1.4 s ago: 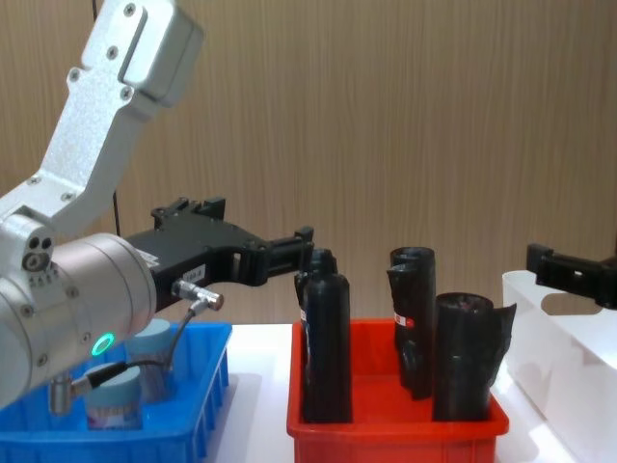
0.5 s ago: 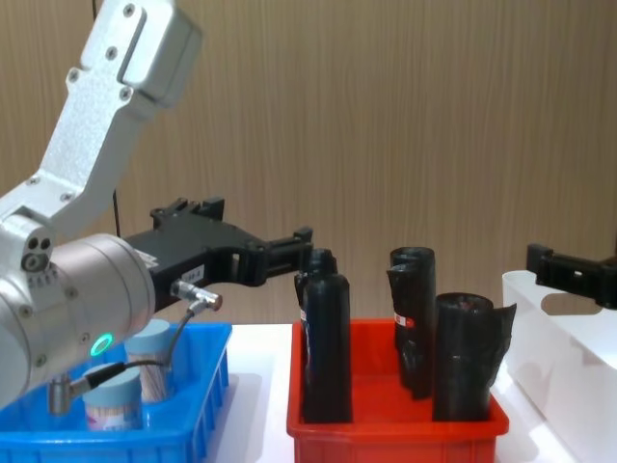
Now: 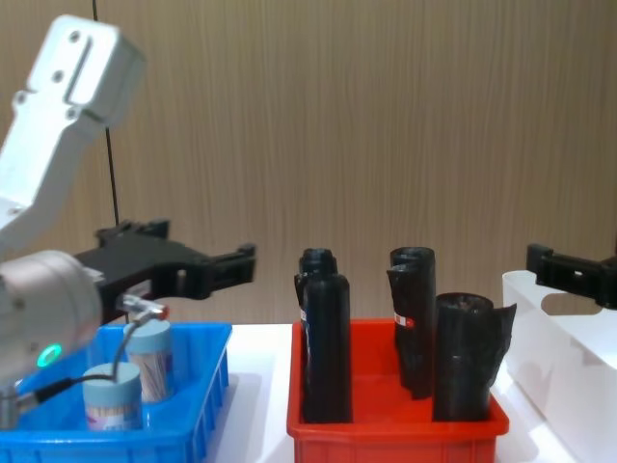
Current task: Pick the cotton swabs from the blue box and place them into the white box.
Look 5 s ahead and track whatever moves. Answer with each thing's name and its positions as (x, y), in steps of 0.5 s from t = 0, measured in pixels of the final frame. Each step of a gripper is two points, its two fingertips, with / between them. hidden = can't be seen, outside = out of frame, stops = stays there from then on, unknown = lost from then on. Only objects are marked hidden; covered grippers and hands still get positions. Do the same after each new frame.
clear jar with light blue lid: (113, 398) (113, 398) (113, 398) (113, 398) (113, 398) (113, 398) (113, 393) (124, 365) (149, 306) (201, 271) (253, 255)
left gripper: (161, 230)/(249, 256) (119, 266)/(206, 287) (78, 302)/(164, 318) (48, 336)/(133, 348) (67, 359)/(147, 368) (82, 378)/(156, 386) (88, 376)/(149, 384) (101, 346)/(154, 354) (123, 282)/(178, 290) (176, 245)/(228, 255) (228, 225)/(276, 238)

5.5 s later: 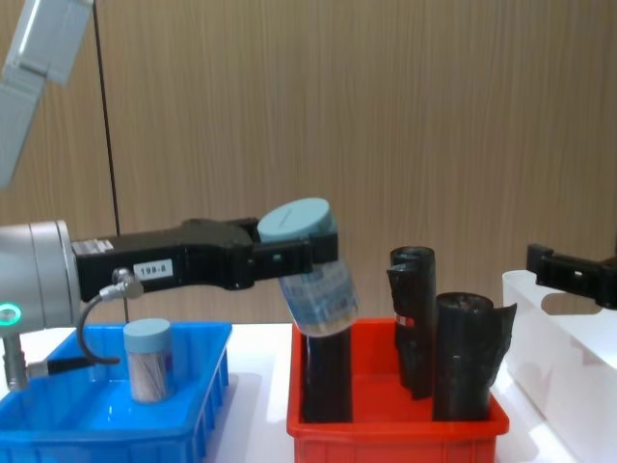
clear jar with light blue lid: (308, 267) (312, 289) (315, 302) (318, 305) stops
left gripper: (280, 232)/(327, 248) (283, 252)/(328, 268) (287, 264)/(331, 281) (289, 267)/(333, 283) stops
right gripper: (535, 258)/(615, 241) (535, 258)/(615, 241) (535, 258)/(615, 241) (526, 265)/(607, 245) (505, 283)/(585, 255) (468, 317)/(537, 279) (430, 349)/(490, 302) (391, 367)/(448, 317) (352, 373)/(409, 321) (315, 366)/(372, 313) (287, 361)/(344, 307)

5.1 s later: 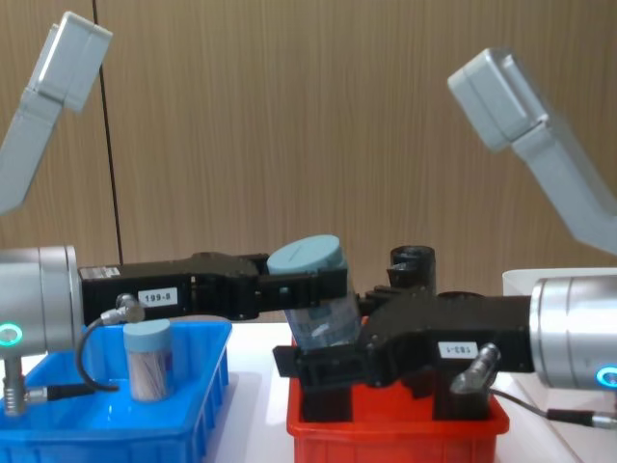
clear jar with light blue lid: (319, 306) (319, 306) (317, 305) (337, 288) (402, 260) (502, 229) (596, 205) (610, 221) (613, 236) hidden hidden
right gripper: (284, 361)/(341, 307) (280, 362)/(328, 310) (285, 352)/(320, 317) (302, 335)/(342, 301) (364, 305)/(414, 273) (459, 270)/(523, 243) (549, 244)/(615, 223) (593, 254)/(615, 236) (599, 277)/(615, 259) (594, 286)/(615, 267) (578, 286)/(615, 268)

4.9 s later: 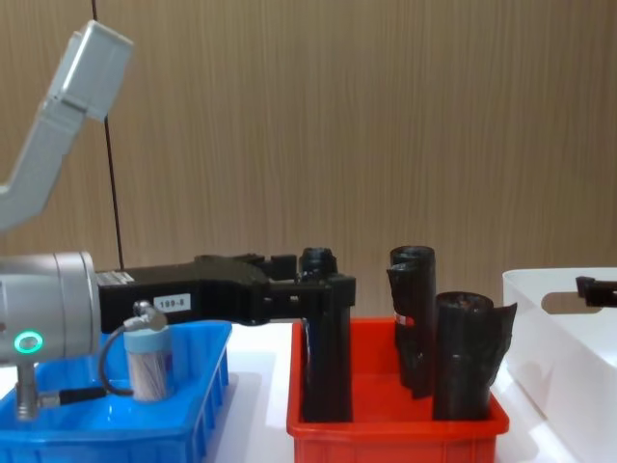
left gripper: (285, 267)/(344, 291) (276, 263)/(343, 291) (260, 252)/(335, 283) (240, 231)/(321, 262) (220, 208)/(308, 240) stops
right gripper: (583, 287)/(615, 268) (558, 285)/(615, 265) (540, 272)/(615, 254) (535, 258)/(615, 241) (535, 258)/(615, 241) (533, 258)/(615, 241) (513, 284)/(598, 264) (486, 318)/(564, 295) (463, 333)/(534, 308) (442, 341)/(505, 315) (427, 342)/(475, 320)

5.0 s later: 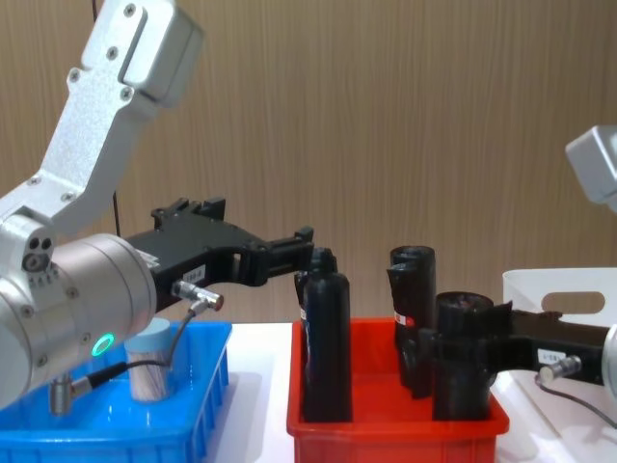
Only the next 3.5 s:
black garbage bag roll: (467, 357) (479, 308) (491, 259) (503, 209) (545, 219) (586, 229) (605, 269) (609, 330)
right gripper: (427, 342)/(475, 320) (443, 281)/(493, 264) (458, 220)/(511, 208) (473, 159)/(529, 151) (517, 172)/(566, 164) (561, 185)/(602, 176) (577, 200)/(615, 189) (574, 216)/(615, 204)

